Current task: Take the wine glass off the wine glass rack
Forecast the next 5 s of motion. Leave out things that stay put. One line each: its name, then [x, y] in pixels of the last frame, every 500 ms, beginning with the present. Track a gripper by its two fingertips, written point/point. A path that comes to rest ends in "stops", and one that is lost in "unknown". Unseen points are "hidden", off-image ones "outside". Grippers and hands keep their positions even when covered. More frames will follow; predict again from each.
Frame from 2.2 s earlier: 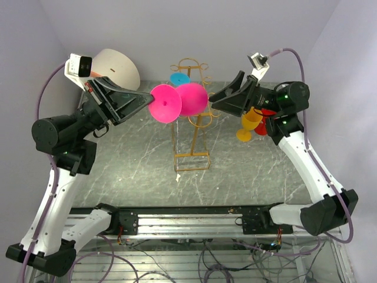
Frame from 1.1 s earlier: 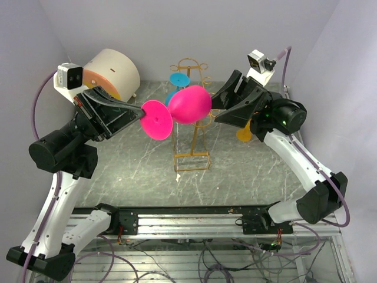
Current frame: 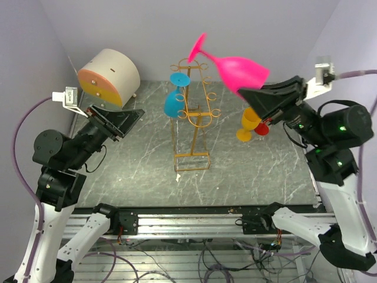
pink wine glass: [234, 70] [288, 112] [277, 127] [264, 136] [258, 140] [257, 141] [254, 142] stops
robot's left gripper: [140, 110]/[142, 109] [131, 119]/[136, 118] [128, 126]/[133, 124] [130, 131]/[135, 130] [133, 137]/[138, 135] [134, 138]/[139, 136] [134, 137]/[139, 136] [137, 111]/[143, 108] [155, 82]/[159, 77] [165, 77]/[168, 72] [169, 77]/[171, 73]
robot's right gripper: [238, 86]/[239, 85] [276, 106]/[278, 107] [276, 126]/[278, 126] [256, 136]/[257, 136] [250, 141]/[251, 141] [249, 142]/[251, 142] [252, 130]/[257, 131] [252, 122]/[258, 123] stops

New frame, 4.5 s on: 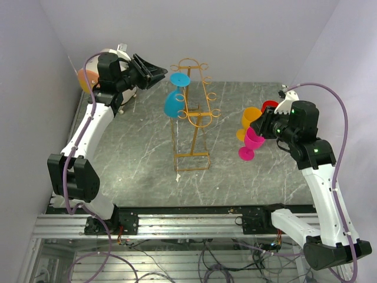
blue wine glass: [176, 97] [176, 97] [176, 97] [176, 92] [174, 90] [165, 88] [158, 92] [152, 89] [156, 91] [167, 102] [168, 108]
robot's left gripper: [165, 77]/[168, 72] [169, 77]/[171, 73] [173, 79]/[175, 75] [174, 76]/[174, 76] [171, 77]/[171, 77] [161, 73]/[161, 73] [156, 76]/[156, 76] [145, 78]/[145, 78] [139, 89]/[139, 89] [139, 105]/[139, 105] [137, 114]/[137, 114]
robot's right gripper: [251, 124]/[257, 124] [251, 124]/[256, 124] [251, 124]/[257, 124] [251, 124]/[257, 124] [252, 123]/[257, 124] [252, 123]/[257, 123] [252, 124]/[257, 124] [241, 120]/[245, 119] [225, 104]/[224, 97] [209, 110]/[203, 98] [207, 108]/[198, 96]

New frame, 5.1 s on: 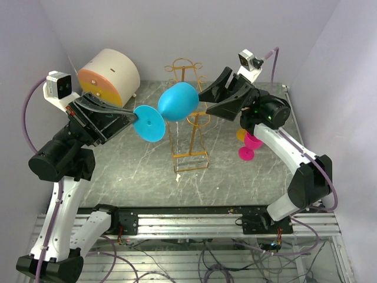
blue wine glass: [168, 110] [171, 110] [197, 94] [261, 74] [310, 113] [298, 131] [283, 136] [276, 139] [272, 138] stops
robot's left gripper: [137, 113]/[137, 113] [139, 113]/[139, 113] [140, 107]/[139, 111] [133, 114]/[136, 114] [128, 124]/[133, 123] [126, 132]/[130, 131] [126, 139]/[130, 139] [124, 140]/[129, 139] [124, 140]/[128, 139] [123, 140]/[128, 139] [119, 140]/[128, 138]
robot's right gripper: [206, 109]/[196, 97] [193, 111]/[190, 107] [202, 121]/[201, 119] [265, 62]/[266, 62] [307, 109]/[308, 109] [289, 127]/[290, 128] [275, 132]/[276, 133] [270, 135]/[271, 135] [267, 134]/[272, 136] [268, 114]/[274, 116] [249, 108]/[265, 112]

